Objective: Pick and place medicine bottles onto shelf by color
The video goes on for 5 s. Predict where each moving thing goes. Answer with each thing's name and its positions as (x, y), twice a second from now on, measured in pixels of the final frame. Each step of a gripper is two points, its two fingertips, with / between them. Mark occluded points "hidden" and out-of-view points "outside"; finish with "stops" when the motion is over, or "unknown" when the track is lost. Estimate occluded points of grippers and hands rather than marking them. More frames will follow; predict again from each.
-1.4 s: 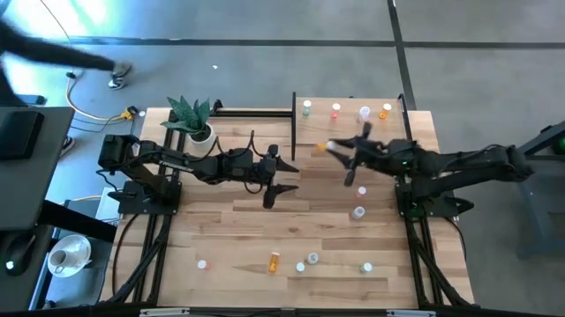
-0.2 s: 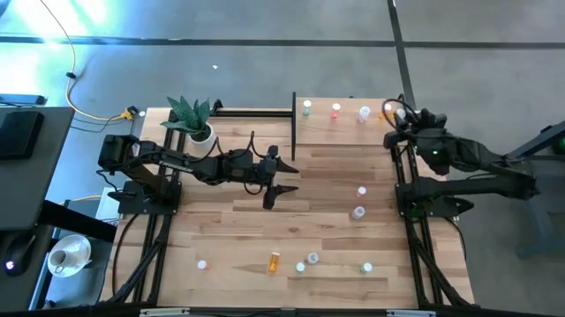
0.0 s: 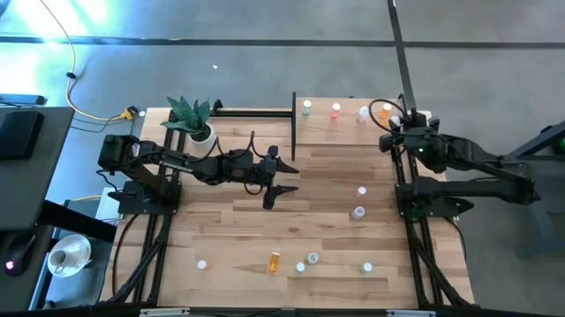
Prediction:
orange medicine bottle with white cap: (391, 122) hidden hidden hidden hidden hidden hidden hidden (388, 135) (388, 135) hidden
robot's right gripper: (390, 121)/(396, 119) (384, 123)/(390, 122) (386, 122)/(393, 121) (383, 123)/(389, 122) (382, 123)/(388, 122) (380, 125)/(389, 123) (380, 125)/(388, 123) (385, 137)/(394, 134) (389, 142)/(397, 140) (386, 142)/(395, 140) (382, 145)/(391, 143)

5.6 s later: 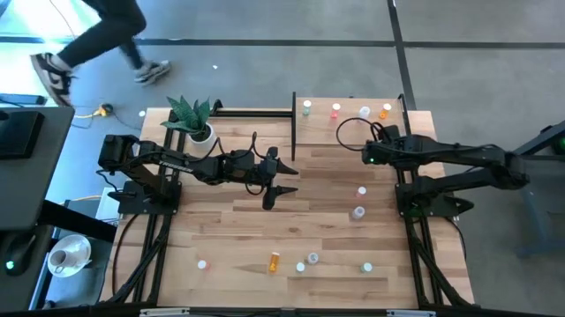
orange medicine bottle with white cap: hidden hidden hidden hidden hidden (338, 169) (324, 182) (317, 197) (309, 208) (307, 205) (304, 196)
robot's left gripper: (298, 175)/(298, 189) (298, 175)/(298, 189) (298, 175)/(298, 189) (298, 175)/(298, 189) (296, 177)/(296, 191) (295, 177)/(296, 191) (293, 181)/(295, 192) (292, 185)/(295, 195) (298, 188)/(301, 197) (298, 192)/(300, 201) (299, 194)/(301, 203)
robot's right gripper: (380, 144)/(389, 142) (382, 145)/(391, 143) (383, 145)/(392, 143) (385, 144)/(390, 143) (374, 158)/(379, 156) (347, 175)/(350, 170) (327, 186)/(328, 180) (324, 202)/(323, 197) (315, 210)/(313, 205) (314, 205)/(313, 200) (309, 197)/(308, 192)

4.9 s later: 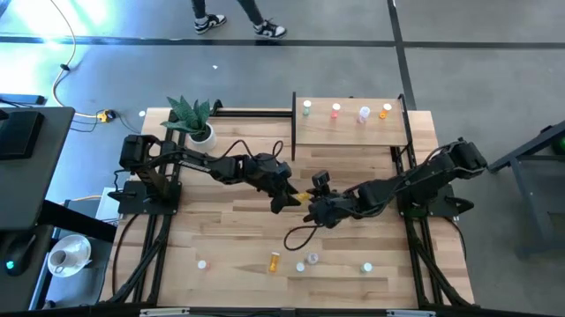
orange medicine bottle with white cap: (305, 196) (304, 195) (304, 195) (305, 193) (309, 186) (313, 183) stops
robot's left gripper: (299, 195)/(300, 204) (299, 192)/(301, 201) (300, 194)/(301, 199) (300, 194)/(300, 198) (304, 187)/(305, 191) (314, 178)/(313, 183) (315, 185)/(313, 190) stops
robot's right gripper: (309, 198)/(308, 193) (309, 198)/(308, 192) (310, 197)/(308, 191) (310, 196)/(308, 188) (310, 187)/(309, 176) (329, 177)/(329, 163) (328, 192)/(325, 179) (322, 190)/(320, 177) (315, 191)/(314, 178) stops

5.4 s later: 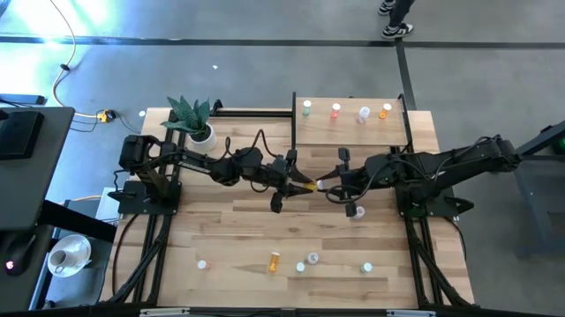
orange medicine bottle with white cap: (313, 185) (313, 185) (313, 185) (313, 185) (321, 172) (359, 138) hidden hidden hidden hidden hidden
robot's left gripper: (315, 185)/(314, 191) (315, 185)/(314, 190) (315, 185)/(313, 191) (315, 183)/(313, 192) (314, 174)/(311, 189) stops
robot's right gripper: (318, 189)/(317, 181) (316, 189)/(316, 181) (312, 188)/(311, 181) (312, 188)/(312, 181) (317, 177)/(318, 171) (353, 137)/(357, 131) (383, 119)/(389, 117) (389, 121)/(395, 120) (386, 123)/(392, 122) stops

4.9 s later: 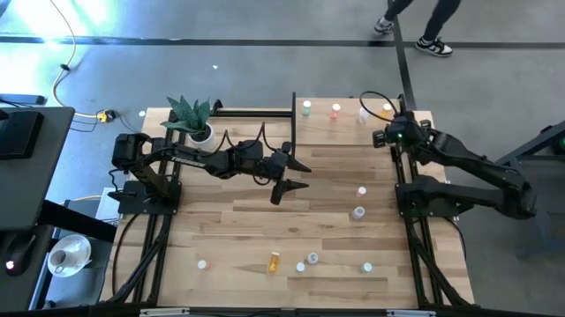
robot's left gripper: (311, 172)/(309, 185) (311, 172)/(309, 185) (311, 172)/(309, 185) (311, 172)/(309, 185) (310, 173)/(308, 186) (298, 172)/(297, 185) (282, 196)/(282, 210) (288, 231)/(284, 245) (297, 251)/(292, 264) (299, 258)/(294, 271) (301, 258)/(295, 271)
robot's right gripper: (387, 126)/(393, 124) (384, 125)/(389, 124) (382, 126)/(391, 124) (386, 121)/(395, 119) (374, 134)/(381, 130) (353, 162)/(355, 155) (345, 172)/(347, 164) (342, 179)/(343, 171) (337, 182)/(339, 173) stops

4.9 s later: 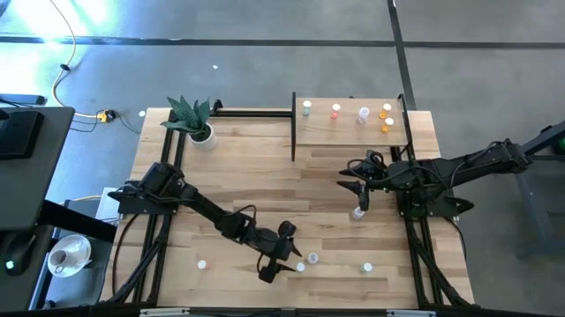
green medicine bottle with white cap: (300, 267) (300, 267) (300, 267) (300, 267) (300, 267) (300, 256) (303, 190) (306, 124) (306, 114) (306, 117) (306, 120)
robot's left gripper: (301, 258)/(295, 271) (304, 262)/(298, 275) (306, 264)/(299, 277) (306, 266)/(301, 276) (305, 268)/(302, 275) (308, 257)/(303, 264) (316, 154)/(316, 161) (310, 107)/(312, 114) (309, 114)/(311, 119) stops

